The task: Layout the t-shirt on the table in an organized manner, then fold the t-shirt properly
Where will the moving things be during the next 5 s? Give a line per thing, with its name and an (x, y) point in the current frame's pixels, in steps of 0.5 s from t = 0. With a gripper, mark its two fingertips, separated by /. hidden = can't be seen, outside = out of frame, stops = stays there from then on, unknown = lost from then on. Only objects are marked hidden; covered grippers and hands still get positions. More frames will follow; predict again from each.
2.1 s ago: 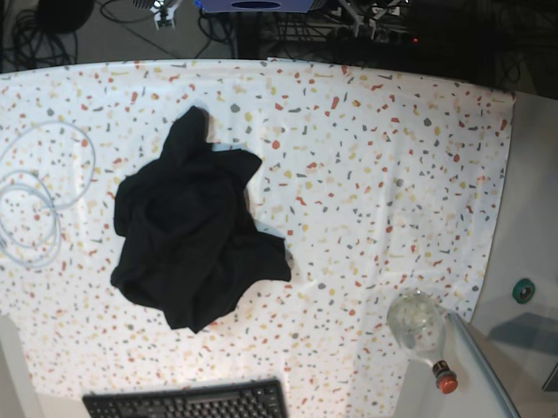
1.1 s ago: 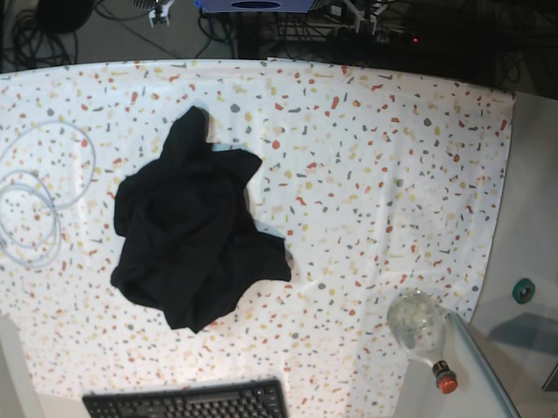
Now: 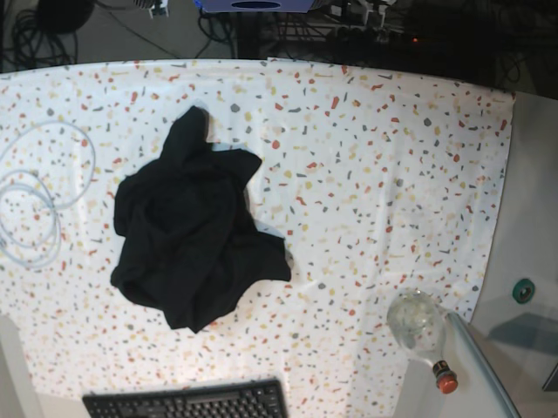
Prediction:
black t-shirt: (194, 228) (194, 228) (194, 228) (194, 228) (194, 228) (194, 228) (194, 228) (194, 228) (189, 231) (200, 236) (260, 244)
robot's left gripper: (364, 1)/(364, 1) outside (399, 98)/(399, 97) (322, 193)/(322, 193) (422, 160)/(412, 163) (448, 154)/(441, 155) (452, 151)/(446, 153) (438, 152)/(431, 154) (288, 208)/(280, 207) (231, 194)/(231, 194) (362, 241)/(361, 241)
robot's right gripper: outside outside (73, 77)/(73, 77) (99, 250)/(70, 255) (222, 251)/(189, 268) (237, 214)/(204, 225) (227, 220)/(194, 226) (207, 224)/(205, 224) (104, 273)/(103, 273) (55, 301)/(53, 301) (68, 283)/(66, 283)

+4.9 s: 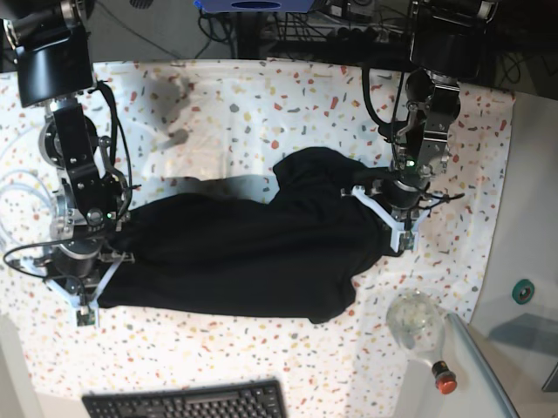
black t-shirt: (260, 246) (260, 239) (248, 237) (246, 236) (246, 235) (246, 235) (246, 235) (244, 232) (220, 280) (166, 374) (196, 324)
robot's left gripper: (376, 223)/(376, 223) (347, 209)/(321, 207) (365, 146)/(344, 145) (433, 141)/(418, 148) (425, 158)/(425, 158) (439, 157)/(416, 170) (434, 176)/(410, 198) (422, 207)/(421, 207) (387, 335)/(387, 336) outside (358, 360)/(358, 360)
robot's right gripper: (67, 296)/(65, 296) (67, 267)/(65, 267) (28, 274)/(27, 274) (28, 274)/(27, 274) (29, 265)/(28, 265) (30, 266)/(28, 265) (31, 265)/(29, 265) (22, 247)/(21, 247) (4, 290)/(2, 290) outside outside

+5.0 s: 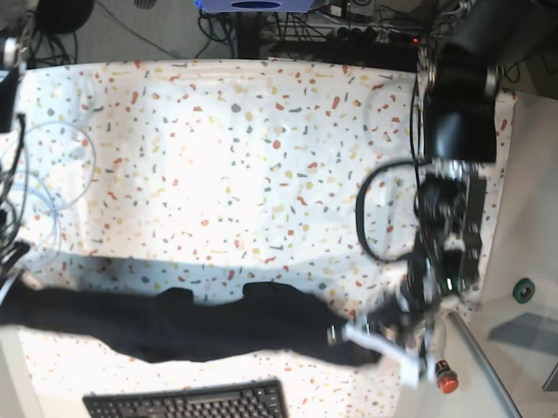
black t-shirt: (196, 324) (227, 266) (198, 284) (170, 302) (153, 311) (151, 310) (150, 309) (150, 309) (150, 309) (178, 282) (207, 255)
robot's left gripper: (358, 360)/(358, 360) (389, 225)/(388, 226) (367, 395)/(366, 395) outside (273, 356)/(223, 350) (404, 212)/(384, 214) (449, 166)/(431, 171) (450, 168)/(431, 173) (455, 169)/(437, 175) (450, 161)/(433, 166) (403, 155)/(369, 162)
robot's right gripper: outside (37, 208)/(36, 208) (4, 264)/(2, 264) outside outside outside (195, 245)/(169, 258) (213, 263)/(189, 275) (206, 255)/(205, 255) (294, 221)/(293, 222) (300, 220)/(282, 235)

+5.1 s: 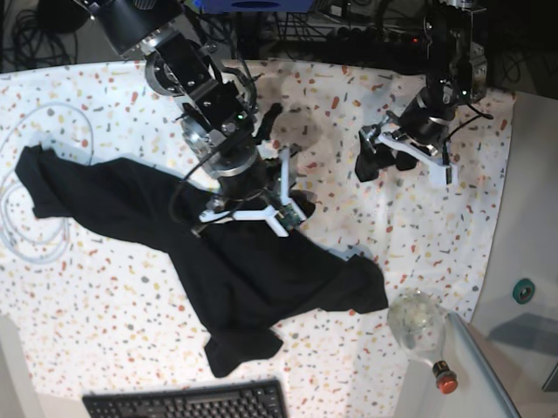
black t-shirt: (213, 249) (213, 251) (213, 251) (213, 251) (213, 251) (219, 247) (226, 243) (228, 244) (214, 265) (217, 268) (239, 257)
robot's left gripper: (398, 167)/(364, 175) (340, 202)/(306, 209) (303, 211)/(278, 215) (298, 206)/(297, 207) (297, 205)/(296, 205) (298, 205)/(297, 206) (300, 206)/(298, 206) (344, 242)/(343, 242) (401, 325)/(399, 325) (395, 232)/(394, 233) (427, 233)/(426, 233)
robot's right gripper: (279, 227)/(260, 241) (149, 245)/(126, 250) (56, 225)/(36, 218) (45, 195)/(26, 188) (47, 205)/(27, 201) (61, 196)/(42, 192) (46, 194)/(46, 193) (43, 202)/(42, 202) (27, 281)/(27, 281) (52, 265)/(46, 263) (55, 209)/(30, 201)

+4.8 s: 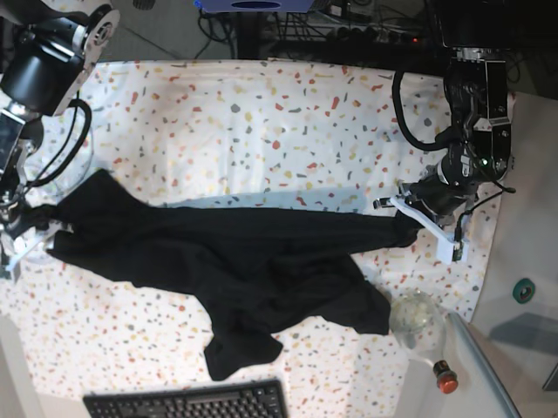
black t-shirt: (228, 261) (256, 250) (272, 244) (272, 244) (267, 240) (242, 235) (190, 303) (107, 391) (156, 330) (174, 305) (184, 282)
robot's left gripper: (401, 226)/(400, 226) (457, 245)/(456, 245) (447, 240)/(445, 240) (452, 239)/(451, 240) (452, 239)/(450, 239) (443, 246)/(441, 246) (356, 379)/(354, 379) outside (317, 264)/(315, 264) (363, 190)/(361, 190) (382, 213)/(381, 212)
robot's right gripper: (46, 248)/(21, 241) (82, 182)/(55, 178) (122, 167)/(95, 169) (124, 181)/(99, 182) (119, 180)/(105, 180) (63, 169)/(62, 169) (1, 330)/outside outside (8, 208)/(6, 207) (35, 143)/(34, 143) (20, 137)/(18, 137)

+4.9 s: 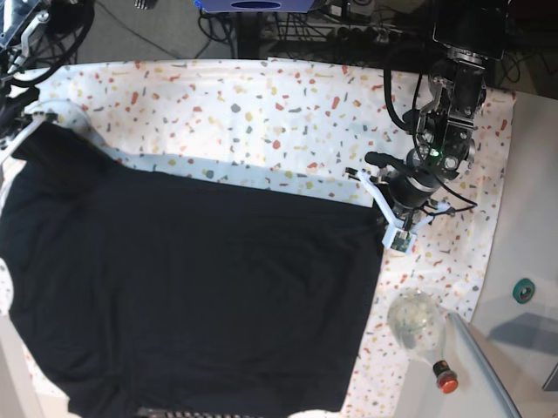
black t-shirt: (183, 286) (187, 268) (190, 266) stops
robot's left gripper: (379, 219)/(377, 218) (381, 186)/(380, 185) (390, 176)/(374, 171) (462, 140)/(431, 149) (444, 127)/(415, 134) (443, 129)/(414, 135) (444, 129)/(415, 136) (444, 129)/(415, 135) (444, 129)/(416, 136) (424, 133)/(394, 137) (395, 174)/(365, 183)
robot's right gripper: (8, 151)/(7, 150) (47, 110)/(46, 110) (31, 120)/(15, 119) (16, 127)/outside (23, 163)/(12, 156) (32, 158)/(23, 149) (39, 153)/(31, 144) (40, 152)/(32, 143) (44, 150)/(40, 147) stops

